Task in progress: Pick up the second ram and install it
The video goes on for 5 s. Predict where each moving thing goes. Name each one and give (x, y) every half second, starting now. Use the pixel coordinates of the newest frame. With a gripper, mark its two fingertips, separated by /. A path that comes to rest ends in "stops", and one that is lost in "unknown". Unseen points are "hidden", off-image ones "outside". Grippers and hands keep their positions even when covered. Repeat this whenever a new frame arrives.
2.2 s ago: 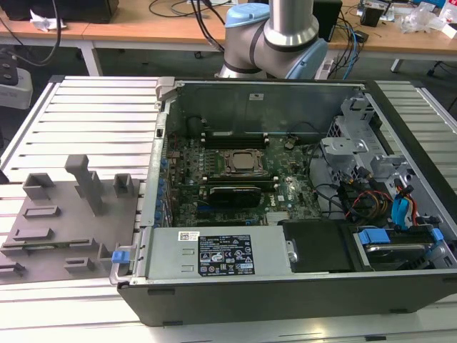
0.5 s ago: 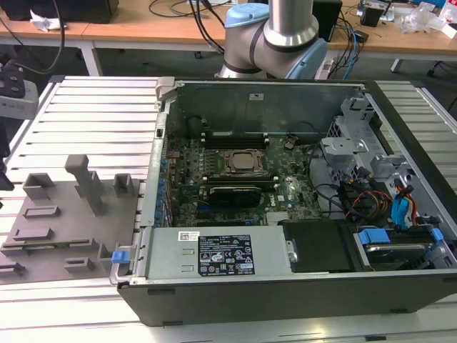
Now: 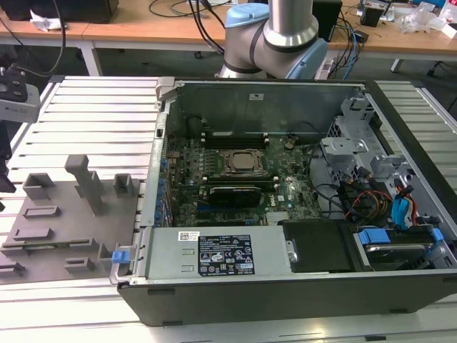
gripper: outside outside (0, 234)/outside (3, 237)/outside (6, 238)/outside (9, 241)/(0, 259) (11, 243)/(3, 261) (15, 245)/(6, 263) (17, 248)/(10, 265) (19, 249)/(11, 266) (21, 250)/(13, 267)

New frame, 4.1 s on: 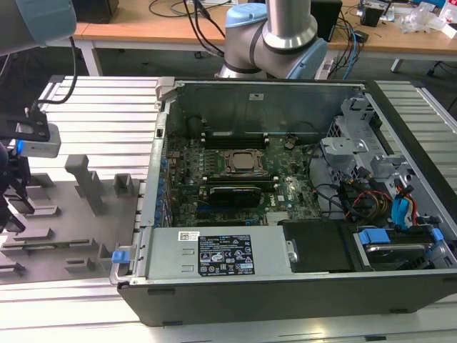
gripper: (18, 248)/(10, 265) (19, 249)/(12, 266) (21, 250)/(13, 268) (23, 252)/(16, 269) (26, 254)/(19, 271) (28, 256)/(21, 273) (41, 262)/(35, 278) (44, 265)/(39, 281) (48, 269)/(43, 285) (48, 269)/(43, 285) (46, 274)/(44, 281)

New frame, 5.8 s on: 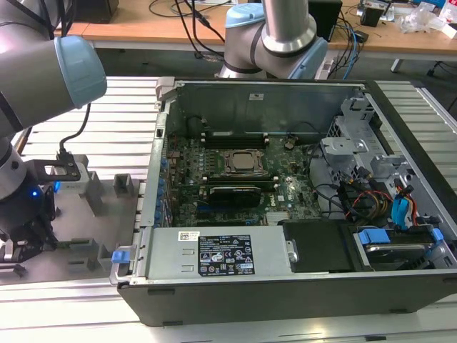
green RAM stick: (46, 245) (46, 245) (46, 245) (46, 245) (45, 244) (44, 243) (43, 242) (42, 240) (40, 239) (39, 237) (37, 235)
gripper: (46, 276)/(45, 279) (46, 276)/(45, 279) (46, 276)/(45, 279) (44, 275)/(44, 278) (44, 275)/(43, 277) (42, 274)/(42, 276) (41, 272)/(40, 275) (40, 272)/(39, 274) (38, 271)/(37, 273) (37, 270)/(36, 272) (34, 267)/(33, 270)

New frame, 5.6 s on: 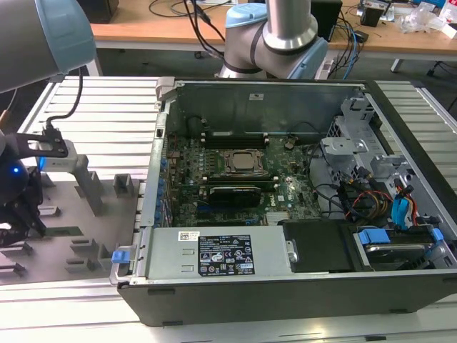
green RAM stick: (36, 233) (34, 231) (32, 230) (31, 228) (30, 226) (28, 224) (25, 220) (22, 216) (19, 212) (16, 210) (14, 207)
gripper: (32, 266)/(31, 268) (30, 264)/(29, 267) (28, 263)/(27, 265) (26, 262)/(25, 264) (24, 261)/(23, 263) (22, 259)/(21, 261) (16, 255)/(16, 257) (14, 253)/(13, 255) (10, 250)/(8, 252) (7, 248)/(6, 250) (3, 245)/(2, 248)

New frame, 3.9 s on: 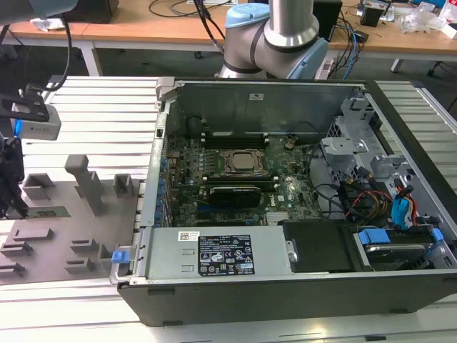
green RAM stick: (19, 213) (17, 210) (14, 207) (12, 205) (9, 202) (6, 198) (3, 195) (0, 189) (0, 180) (0, 173) (0, 168)
gripper: (10, 250)/(9, 253) (7, 248)/(6, 251) (4, 246)/(3, 248) (2, 244)/(0, 247) outside outside outside outside outside outside outside

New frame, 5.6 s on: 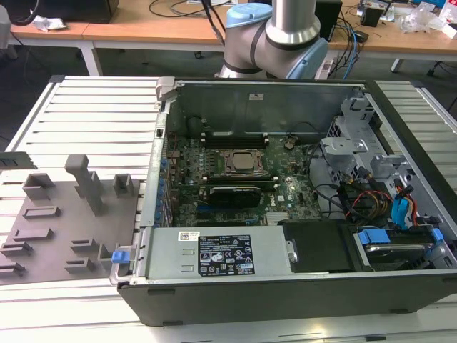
green RAM stick: (0, 161) (0, 148) (0, 136) (0, 127) (0, 116) (0, 106) (0, 106) (7, 106) (24, 106) (41, 106) (63, 106)
gripper: outside outside outside outside outside outside outside outside (2, 146)/(1, 149) (29, 144)/(27, 147) (45, 143)/(44, 146)

